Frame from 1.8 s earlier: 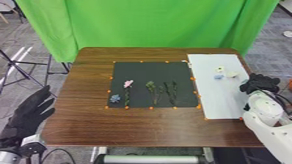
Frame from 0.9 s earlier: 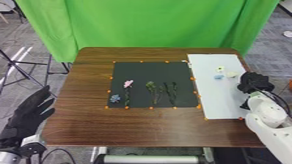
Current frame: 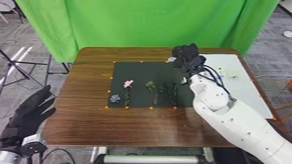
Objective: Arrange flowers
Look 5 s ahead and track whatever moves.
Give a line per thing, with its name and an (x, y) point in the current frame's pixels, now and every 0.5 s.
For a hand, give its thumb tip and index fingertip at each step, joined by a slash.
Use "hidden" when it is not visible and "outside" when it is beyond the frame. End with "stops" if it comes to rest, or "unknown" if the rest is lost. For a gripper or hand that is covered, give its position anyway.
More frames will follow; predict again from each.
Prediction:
pale blue round flower: (172, 60) (148, 65) (145, 76) (145, 77) (145, 78) stops
right hand: (173, 65)/(174, 56) (149, 70)/(147, 60) (147, 79)/(143, 70) (147, 80)/(143, 71) (147, 81)/(144, 73) (148, 82)/(145, 74) (168, 80)/(168, 71) (193, 76)/(196, 67) (219, 73)/(224, 63) (214, 82)/(218, 71) (210, 79)/(213, 72)

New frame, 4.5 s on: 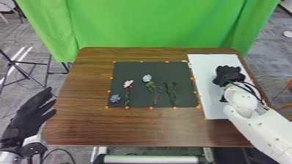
small bright blue flower: hidden hidden (175, 67) (163, 75) (158, 80) (156, 82) (156, 84) stops
cream fan-shaped flower: hidden hidden (233, 74) (233, 74) (233, 74) (233, 74) (233, 74) (233, 74) hidden hidden (204, 70)
right hand: (214, 82)/(218, 71) (210, 79)/(213, 72) (177, 71)/(176, 63) (166, 78)/(163, 70) (161, 82)/(157, 74) (159, 85)/(155, 76) (159, 82)/(156, 72) (182, 72)/(183, 58) (219, 68)/(228, 55) (222, 74)/(228, 65) (203, 73)/(205, 65)

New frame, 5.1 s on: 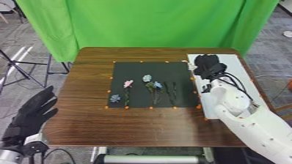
cream fan-shaped flower: (195, 67) (169, 70) (172, 74) (171, 76) stops
white flower with yellow-green centre: hidden (220, 69) (220, 69) (220, 69) (220, 69) hidden hidden hidden (214, 78) hidden (185, 89)
right hand: (194, 72)/(196, 63) (169, 74)/(167, 64) (172, 77)/(169, 68) (172, 79)/(169, 68) (176, 80)/(173, 67) (195, 78)/(196, 64) (212, 75)/(215, 63) (213, 75)/(214, 69) (209, 77)/(208, 72) (196, 84)/(193, 77) (187, 91)/(183, 83)

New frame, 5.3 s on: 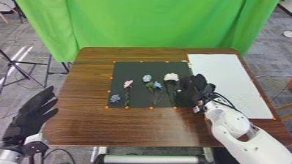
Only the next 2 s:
left hand: (57, 110)/(57, 100) (57, 109)/(57, 99) (58, 105)/(57, 94) (61, 95)/(56, 83) (62, 94)/(54, 82)
right hand: (183, 93)/(180, 85) (188, 91)/(182, 81) (195, 80)/(193, 66) (207, 81)/(208, 72) (202, 84)/(206, 75)

